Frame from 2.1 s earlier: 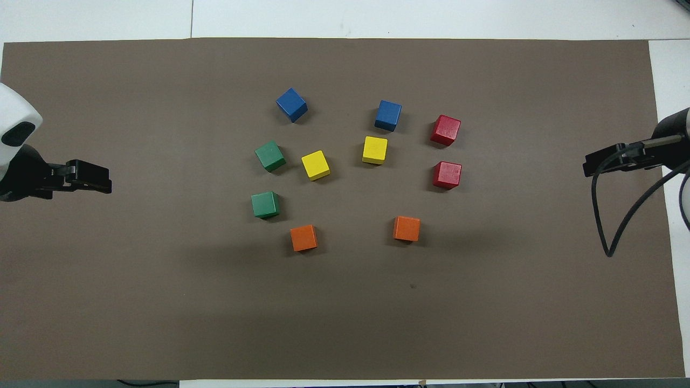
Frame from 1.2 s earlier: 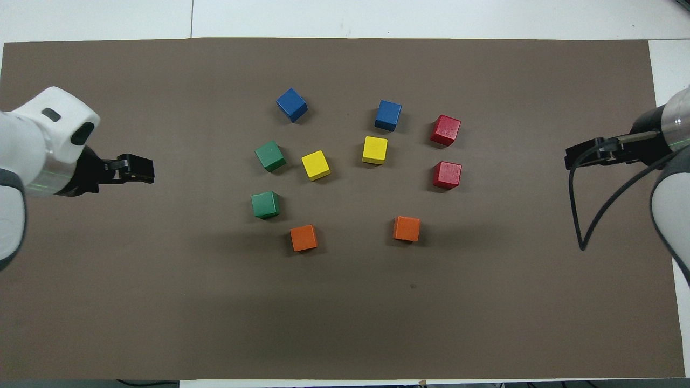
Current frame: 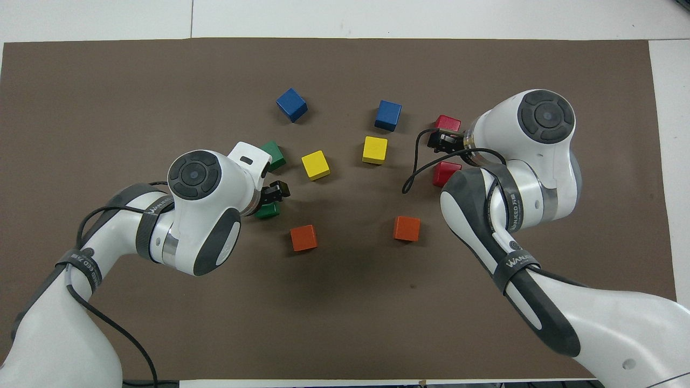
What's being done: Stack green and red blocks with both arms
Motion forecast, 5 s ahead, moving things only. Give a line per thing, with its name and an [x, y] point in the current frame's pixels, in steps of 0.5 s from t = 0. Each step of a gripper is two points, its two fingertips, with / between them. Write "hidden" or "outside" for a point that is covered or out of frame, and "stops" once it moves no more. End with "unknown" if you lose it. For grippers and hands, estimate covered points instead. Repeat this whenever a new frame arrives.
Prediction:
green block: [264, 205] [260, 205] [213, 200] [135, 184] [131, 178] [130, 177] [130, 177] [130, 177] [130, 177] hidden hidden
red block: [447, 175] [448, 175] [450, 177] [468, 174] [545, 173] [565, 177] [565, 177] hidden [565, 177] stops
robot's left gripper: [277, 195]/[241, 208] [275, 198]/[253, 207] [222, 192]/[200, 199] [148, 178]/[126, 182] [141, 173]/[119, 175] [144, 172]/[112, 174] [203, 135]/[164, 153] [265, 133]/[234, 156] [274, 128]/[244, 153] [286, 142]/[258, 166] [279, 143]/[257, 163]
robot's right gripper: [477, 160]/[439, 148] [470, 174]/[433, 167] [462, 176]/[439, 172] [477, 173]/[455, 171] [564, 169]/[541, 168] [576, 175]/[555, 175] [583, 162]/[543, 163] [515, 128]/[474, 119] [471, 119]/[434, 107] [466, 126]/[431, 114] [454, 131]/[431, 124]

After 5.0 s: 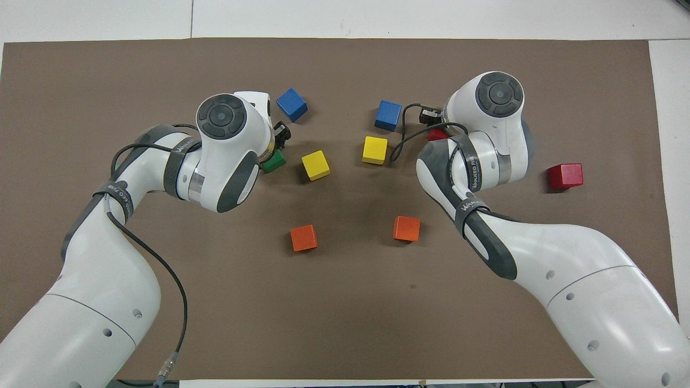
green block: [272, 157] [204, 158] [125, 167] [111, 172] stops
red block: [443, 131] hidden [577, 158] [577, 165] stops
robot's left gripper: [279, 143]/[257, 163] [228, 149]/[207, 161] [122, 164]/[97, 168] [127, 169]/[103, 169] [126, 169]/[103, 170] [129, 170]/[106, 171] [128, 169]/[86, 170] [89, 186]/[37, 187] [93, 195]/[40, 196] [107, 186]/[55, 186] [98, 189]/[45, 191]
robot's right gripper: [453, 131]/[431, 124] [459, 132]/[438, 126] [551, 141]/[525, 140] [594, 162]/[569, 163] [584, 162]/[561, 163] [582, 163]/[559, 163] [592, 164]/[552, 165] [628, 143]/[578, 149] [646, 171]/[592, 179] [654, 176]/[598, 185] [653, 175]/[596, 186]

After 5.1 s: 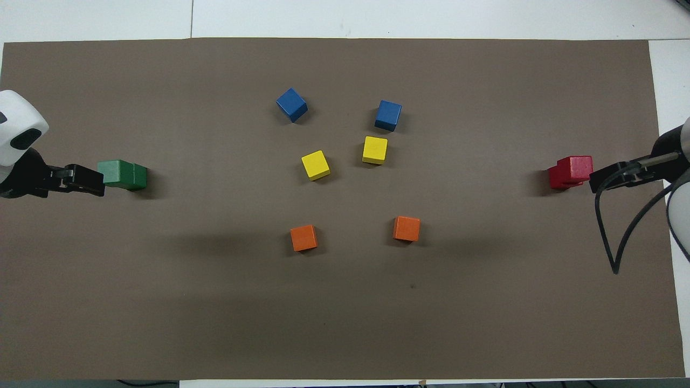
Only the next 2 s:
robot's left gripper: [97, 189]/[44, 191] [98, 188]/[43, 191] [89, 184]/[30, 186] [93, 183]/[35, 185] [95, 183]/[36, 185]

